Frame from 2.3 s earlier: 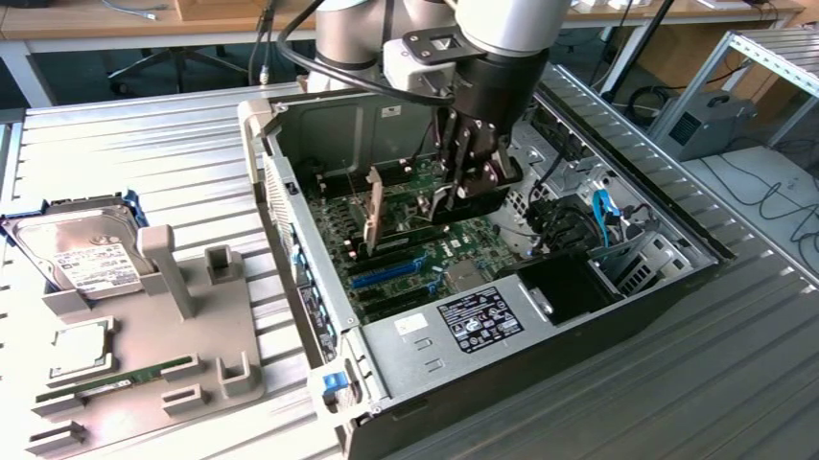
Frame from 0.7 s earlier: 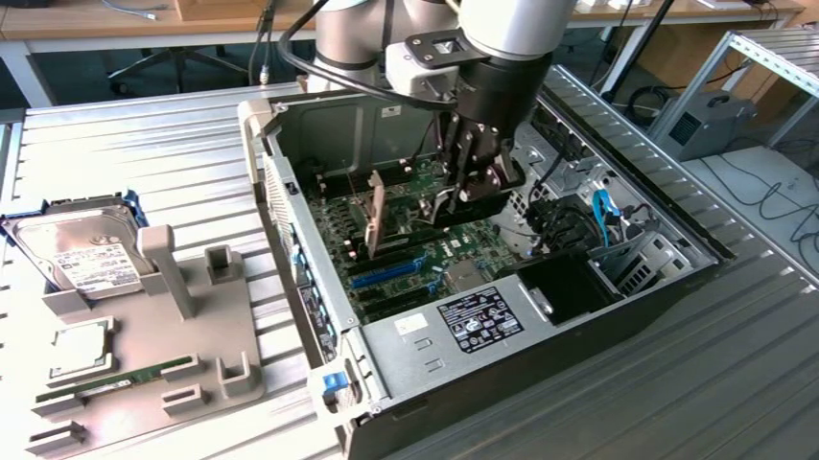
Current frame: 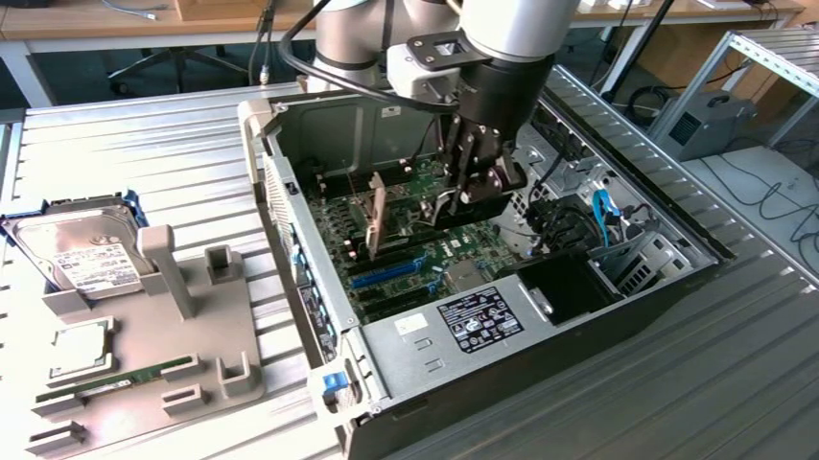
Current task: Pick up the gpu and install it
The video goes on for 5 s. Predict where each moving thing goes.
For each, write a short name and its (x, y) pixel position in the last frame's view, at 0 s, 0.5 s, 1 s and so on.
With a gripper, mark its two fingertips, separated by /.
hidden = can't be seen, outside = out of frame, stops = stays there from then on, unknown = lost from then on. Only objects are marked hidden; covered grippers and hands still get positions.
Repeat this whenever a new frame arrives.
graphics card with metal bracket: (443, 212) (443, 214) (444, 216) (447, 223) (450, 229) (451, 231) stops
gripper: (453, 197)/(460, 208) (453, 198)/(460, 209) (455, 200)/(462, 212) (460, 208)/(467, 220) (463, 214)/(471, 226) (463, 217)/(471, 229) stops

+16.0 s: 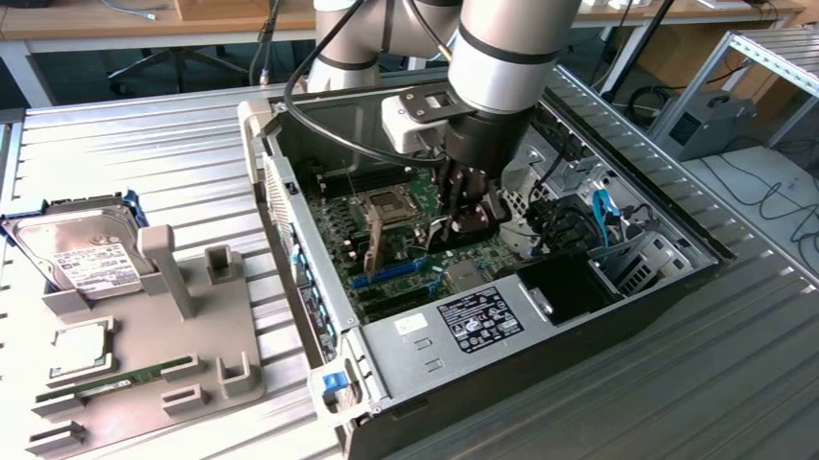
graphics card with metal bracket: (434, 238) (433, 238) (432, 238) (431, 238) (429, 239) (427, 239) (425, 240) (423, 241) (421, 242) stops
gripper: (445, 223)/(452, 234) (445, 223)/(451, 234) (443, 223)/(450, 234) (443, 223)/(449, 234) (442, 224)/(449, 235) (440, 225)/(446, 236) (438, 226)/(444, 237) (436, 227)/(442, 238) (432, 229)/(438, 240) stops

